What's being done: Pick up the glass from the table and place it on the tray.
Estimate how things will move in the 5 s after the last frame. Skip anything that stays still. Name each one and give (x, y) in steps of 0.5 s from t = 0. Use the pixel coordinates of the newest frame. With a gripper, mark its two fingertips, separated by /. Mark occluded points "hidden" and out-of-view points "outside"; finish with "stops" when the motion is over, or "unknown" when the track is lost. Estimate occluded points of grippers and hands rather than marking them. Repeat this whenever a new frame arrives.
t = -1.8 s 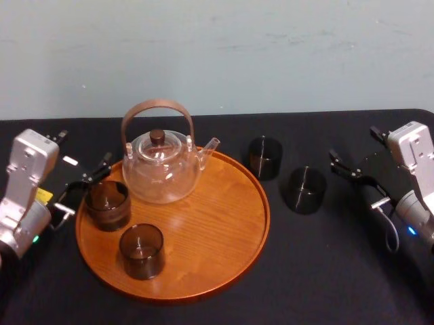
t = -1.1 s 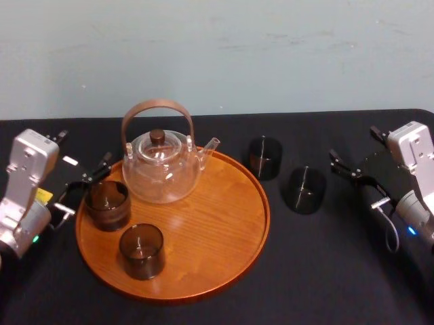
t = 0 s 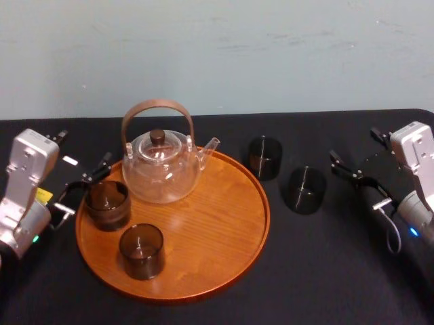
robot's right gripper: (334, 150)/(373, 131) (341, 163)/(379, 141) (343, 193)/(379, 169) (338, 217)/(372, 191) (328, 217)/(360, 194) (321, 214)/(353, 191) (311, 208)/(341, 186) (304, 203)/(334, 182) (297, 195)/(327, 175) (290, 190)/(319, 170) (289, 190)/(318, 170)

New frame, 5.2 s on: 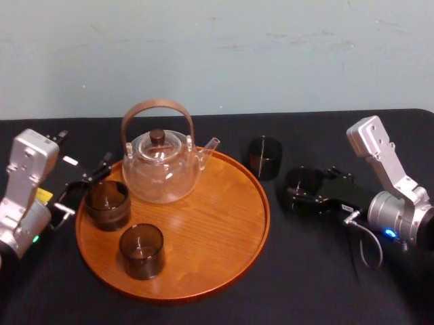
smoky glass cup: (302, 190) (302, 190) (289, 193) (276, 196) (263, 198) (235, 219) (218, 234) stops
robot's right gripper: (291, 189)/(317, 171) (291, 188)/(317, 171) (293, 183)/(319, 163) (283, 188)/(307, 162) (250, 205)/(272, 174) (221, 227)/(239, 194) (208, 241)/(225, 207) (206, 241)/(223, 208) (207, 242)/(225, 209) (207, 243)/(226, 207) (219, 244)/(237, 207)

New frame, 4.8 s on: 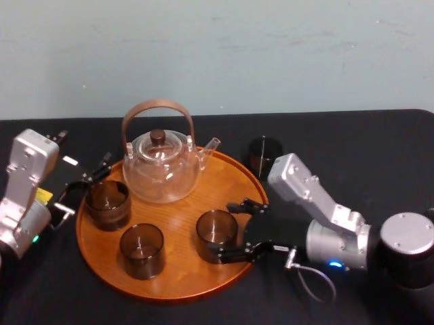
robot's right gripper: (208, 243)/(227, 207) (239, 244)/(257, 207) (276, 209)/(302, 180) (290, 179)/(322, 161) (286, 174)/(317, 158) (277, 166)/(308, 150) (266, 162)/(297, 146) (263, 159)/(293, 143) (258, 156)/(288, 140) (251, 155)/(280, 140) (249, 154)/(278, 139)

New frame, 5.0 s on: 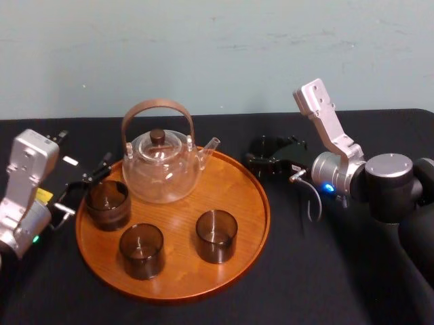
smoky glass cup: (264, 158) (264, 158) (264, 158) (264, 158) (265, 154) (258, 154) (252, 154) (245, 157) (240, 172) (237, 181) (237, 184)
robot's right gripper: (249, 154)/(278, 139) (249, 155)/(278, 139) (250, 154)/(277, 140) (250, 154)/(277, 140) (251, 150)/(278, 136) (255, 139)/(283, 124) (247, 137)/(274, 119) (231, 159)/(256, 138) (224, 173)/(249, 151) (223, 181)/(247, 159) (225, 183)/(249, 162)

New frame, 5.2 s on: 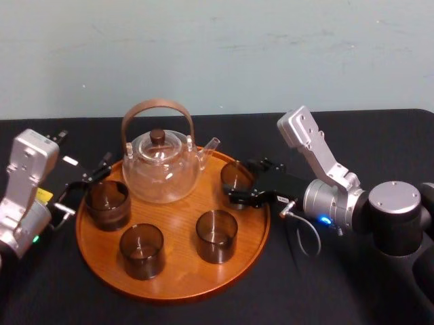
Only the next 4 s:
robot's right gripper: (225, 184)/(249, 163) (226, 188)/(250, 167) (225, 189)/(251, 167) (225, 189)/(251, 166) (234, 191)/(260, 167) (261, 194)/(287, 169) (295, 180)/(326, 156) (318, 159)/(355, 145) (322, 157)/(360, 146)

